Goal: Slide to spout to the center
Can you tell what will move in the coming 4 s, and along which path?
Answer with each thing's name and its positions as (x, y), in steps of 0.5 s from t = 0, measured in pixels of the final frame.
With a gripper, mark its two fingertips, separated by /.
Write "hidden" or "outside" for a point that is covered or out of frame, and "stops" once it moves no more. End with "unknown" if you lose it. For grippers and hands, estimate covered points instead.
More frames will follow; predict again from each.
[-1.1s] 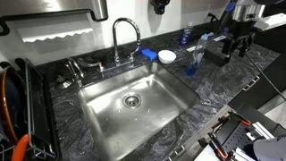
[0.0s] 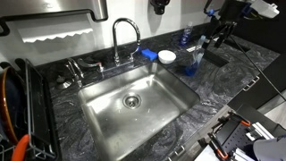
chrome gooseneck faucet spout: (124, 34) (124, 34) (124, 34) (124, 34) (124, 34) (124, 34) (122, 35) (118, 37) (119, 37)
black robot gripper: (204, 48)/(216, 47) (187, 46)/(195, 46) (169, 43)/(174, 44) (154, 41)/(156, 43) (145, 41)/(147, 43) (137, 40)/(139, 43) (128, 43)/(130, 45) (119, 46)/(121, 49) (136, 39)/(137, 41)

